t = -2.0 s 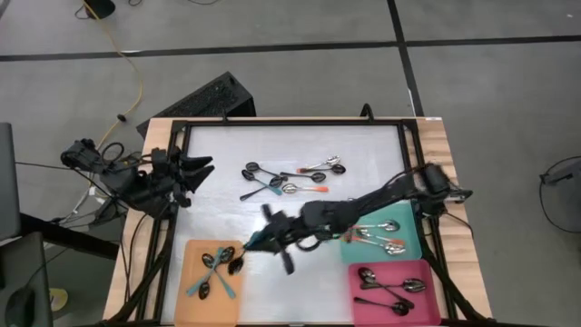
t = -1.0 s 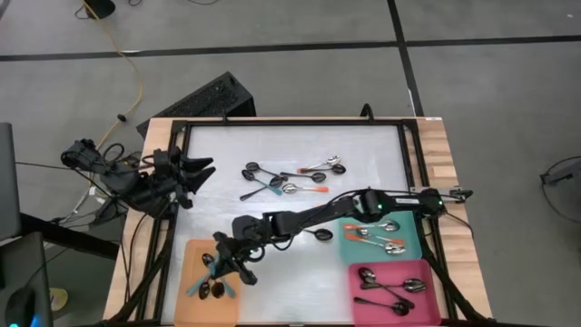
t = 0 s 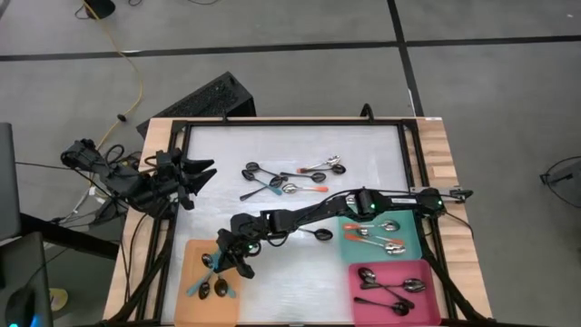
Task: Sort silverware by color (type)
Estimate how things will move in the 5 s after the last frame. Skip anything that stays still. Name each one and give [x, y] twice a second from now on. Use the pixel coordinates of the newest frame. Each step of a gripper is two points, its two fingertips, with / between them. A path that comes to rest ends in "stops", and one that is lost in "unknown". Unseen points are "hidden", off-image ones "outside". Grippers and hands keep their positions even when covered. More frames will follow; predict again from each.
teal-handled dark spoon: [219, 272] [221, 279] [230, 288] stops
robot's left gripper: [214, 163]/[217, 170] [215, 163]/[217, 171] [215, 163]/[217, 171] [215, 163]/[217, 170] [215, 165]/[218, 173] [217, 169]/[220, 176] [217, 170]/[220, 177] [220, 172]/[224, 179] stops
robot's right gripper: [215, 274]/[214, 272] [218, 276]/[216, 272] [217, 268]/[214, 261] [220, 250]/[217, 242] [249, 221]/[246, 212] [288, 196]/[285, 186] [344, 149]/[344, 138] [360, 150]/[362, 140] [313, 182]/[314, 173] [297, 191]/[298, 184] [297, 191]/[299, 185]

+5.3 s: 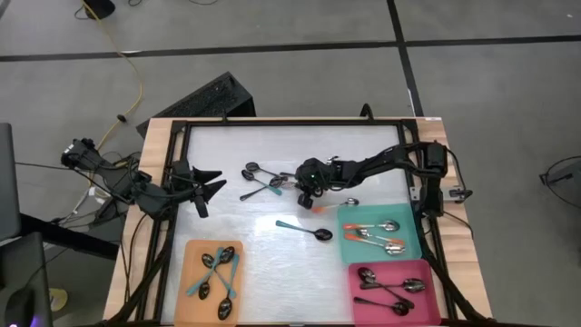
orange-handled silver spoon: [302, 186] [317, 173] [331, 159] [369, 176] [382, 217] [383, 230] [381, 229] [377, 225] [374, 223] [370, 223] [368, 223]
robot's left gripper: [222, 173]/[226, 180] [222, 173]/[226, 180] [222, 174]/[226, 181] [222, 174]/[226, 181] [222, 169]/[226, 176] [225, 160]/[230, 166] [233, 162]/[239, 168] stops
robot's right gripper: [298, 188]/[299, 188] [297, 182]/[297, 182] [316, 158]/[316, 158] [361, 178]/[361, 177] [373, 219]/[373, 219] [373, 230]/[373, 229] [372, 227]/[372, 227] [367, 224]/[367, 224] [367, 225]/[367, 225] [359, 223]/[359, 223] [358, 226]/[358, 226]

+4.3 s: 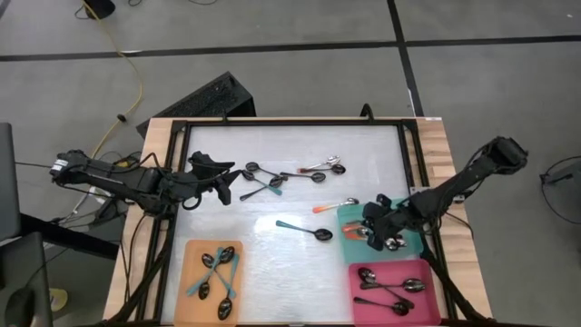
orange-handled silver spoon: [370, 223] [368, 223] [367, 223] [366, 226] [367, 232] [367, 233] [367, 233] [367, 233] [366, 237] stops
robot's right gripper: [361, 225]/[361, 225] [358, 225]/[358, 225] [358, 225]/[358, 224] [357, 226]/[358, 224] [355, 235]/[357, 230] [354, 232]/[356, 226] [355, 195]/[358, 192] [374, 182]/[374, 182] [376, 195]/[377, 194] [382, 196]/[383, 196] [362, 185]/[363, 185]

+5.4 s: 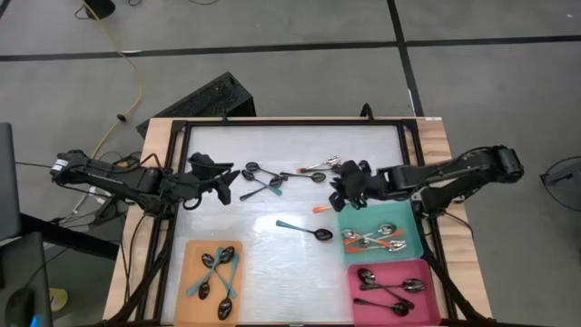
robot's right gripper: [330, 183]/[333, 179] [316, 172]/[319, 168] [315, 167]/[318, 162] [309, 176]/[312, 171] [297, 185]/[300, 177] [295, 180]/[299, 169] [295, 182]/[298, 171] [295, 182]/[299, 171] [296, 184]/[301, 174] [294, 195]/[298, 185] [287, 186]/[291, 176]

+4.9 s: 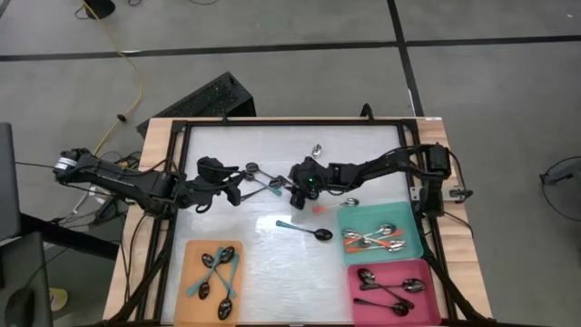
black spoon: [300, 186] [300, 187] [302, 187] [303, 187] [304, 187] [304, 187] [304, 189] [303, 190] [309, 186] [317, 179] [332, 186]
robot's right gripper: [286, 188]/[290, 178] [288, 185]/[292, 176] [289, 188]/[293, 180] [293, 184]/[293, 184] [292, 177]/[292, 177] [307, 192]/[311, 186] [301, 194]/[306, 185] [304, 194]/[305, 192] [305, 191]/[306, 191] [309, 175]/[309, 175] [332, 185]/[332, 184]

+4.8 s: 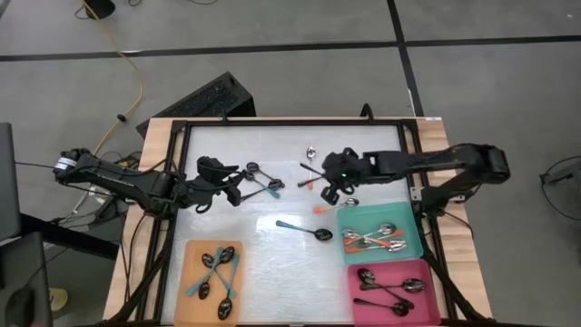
black spoon: [322, 175] [346, 202] [368, 247] [389, 283] [388, 291] [390, 293] stops
robot's right gripper: [322, 177]/[322, 177] [347, 204]/[347, 203] [371, 253]/[371, 253] [389, 286]/[390, 286] [391, 300]/[391, 299] [391, 301]/[393, 297] [385, 290]/[389, 281] [338, 243]/[340, 233] [308, 235]/[308, 226] [306, 238]/[306, 228] [305, 232]/[306, 228]

